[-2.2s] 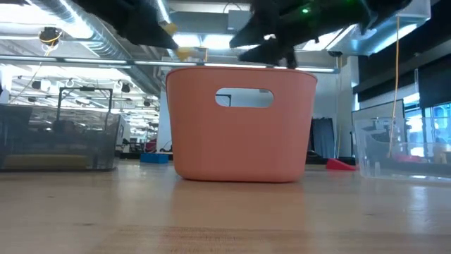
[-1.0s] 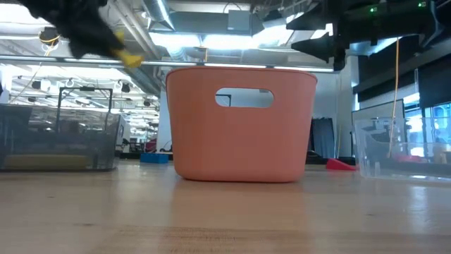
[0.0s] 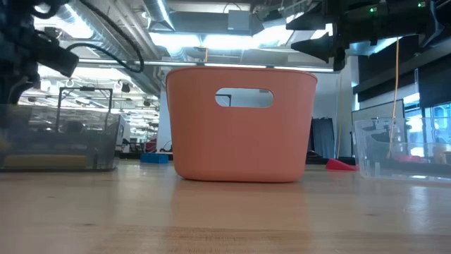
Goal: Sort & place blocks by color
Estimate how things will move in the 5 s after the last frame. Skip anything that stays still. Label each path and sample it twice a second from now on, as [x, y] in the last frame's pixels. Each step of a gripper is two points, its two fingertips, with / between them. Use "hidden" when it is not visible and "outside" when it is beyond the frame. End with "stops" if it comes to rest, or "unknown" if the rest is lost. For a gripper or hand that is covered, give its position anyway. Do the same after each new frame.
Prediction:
yellow block: [2, 141] [10, 141] [18, 141] [11, 155] stops
red wedge block: [339, 165] [339, 165] [339, 165] [339, 165] [339, 165] [339, 165] [339, 165] [339, 165] [333, 151] [327, 137] [321, 123]
robot's left gripper: [3, 127]/outside [14, 136]/[8, 138] [22, 135]/[15, 138] [47, 98]/[40, 100] [140, 32]/[143, 25] [163, 36]/[160, 20] [164, 33]/[160, 17] stops
robot's right gripper: [285, 27]/[291, 45] [285, 27]/[291, 45] [285, 27]/[291, 45] [285, 27]/[291, 45] [285, 26]/[291, 45] [284, 28]/[290, 46] [286, 73]/[298, 82] [320, 145]/[330, 143] [329, 165]/[336, 161] [334, 166]/[338, 164] [308, 116]/[313, 118]

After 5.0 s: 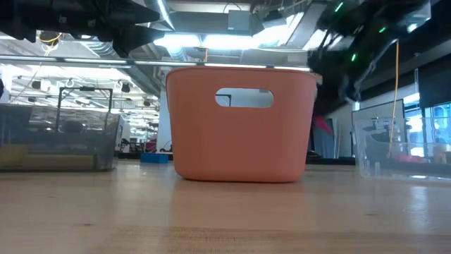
red wedge block: [321, 123] [308, 93] [294, 63] [312, 65] [377, 113] [404, 150] [407, 167] [409, 171] stops
robot's right gripper: [308, 116]/[313, 118] [281, 36]/[283, 43] [281, 36]/[283, 43] [283, 27]/[283, 36] [366, 101]/[369, 103] [390, 160]/[393, 158] [395, 167]/[396, 162] [375, 114]/[373, 113] [300, 1]/[295, 24] [272, 2]/[269, 24] outside/[275, 26]

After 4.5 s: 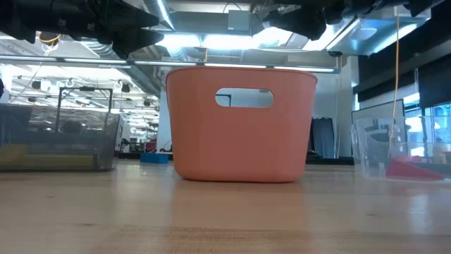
long red block: hidden hidden hidden hidden hidden hidden hidden [419, 87] [419, 101] [419, 120] [419, 136]
robot's right gripper: [272, 2]/[269, 24] outside/[275, 26] [416, 39]/[382, 72] outside outside outside outside [444, 128]/[424, 126] [379, 65]/[377, 68] [384, 103]/[383, 106] [400, 137]/[396, 139]

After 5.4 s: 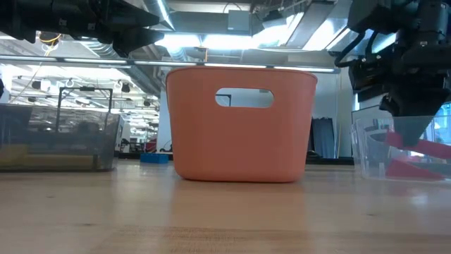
long red block: [421, 146] [420, 173] stops
robot's left gripper: [164, 35]/[159, 20] [164, 35]/[159, 20] [163, 36]/[159, 21] [163, 36]/[159, 21] [163, 38]/[159, 24] [163, 42]/[158, 27] [163, 43]/[159, 28] [162, 46]/[158, 28] [155, 61]/[155, 43] [101, 59]/[90, 24] outside
robot's right gripper: [405, 147]/[401, 148] [408, 132]/[399, 136] [307, 54]/[308, 64] [303, 1]/[297, 17] [303, 2]/[297, 17] [302, 4]/[297, 19] [302, 4]/[297, 19] [302, 3]/[297, 19] [302, 4]/[297, 19] [302, 11]/[296, 26] [302, 11]/[296, 26]

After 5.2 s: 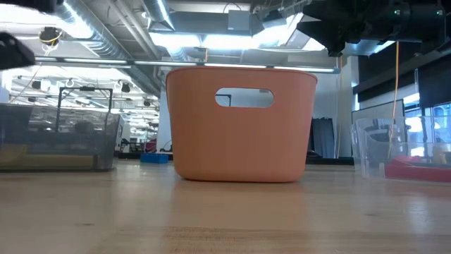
small red block: hidden hidden hidden hidden hidden [2, 182] [11, 148] [97, 75] [156, 27] [179, 21] [209, 22]
robot's left gripper: outside outside outside outside outside outside [6, 158]/outside [120, 35]/[117, 30] [163, 7]/outside [179, 26]/[177, 17] [221, 27]/[218, 17]
robot's right gripper: [302, 11]/[296, 26] [301, 14]/[296, 28] [301, 21]/[296, 35] [301, 25]/[296, 38] [301, 27]/[296, 40] stops

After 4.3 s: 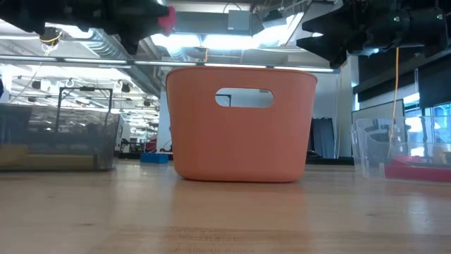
small red block: [166, 20] [197, 22] [228, 23] [259, 24] [260, 16] [260, 8] [260, 8] [260, 11] stops
robot's left gripper: [171, 23]/[169, 13] [198, 37]/[196, 27] [266, 23]/[267, 10] [263, 28]/[263, 14] [263, 24]/[264, 11] [264, 23]/[264, 10] [264, 28]/[264, 14] [264, 28]/[264, 14] [263, 30]/[264, 17] [264, 20]/[264, 6] [264, 18]/[264, 3]
robot's right gripper: [301, 28]/[296, 43] [301, 26]/[296, 43] [282, 39]/[279, 45] [258, 41]/[260, 38] [250, 34]/[251, 31] [250, 23]/[252, 20] [250, 16]/[252, 18] [250, 17]/[252, 20] [249, 21]/[255, 25] [249, 8]/[250, 17] [244, 21]/[247, 19]

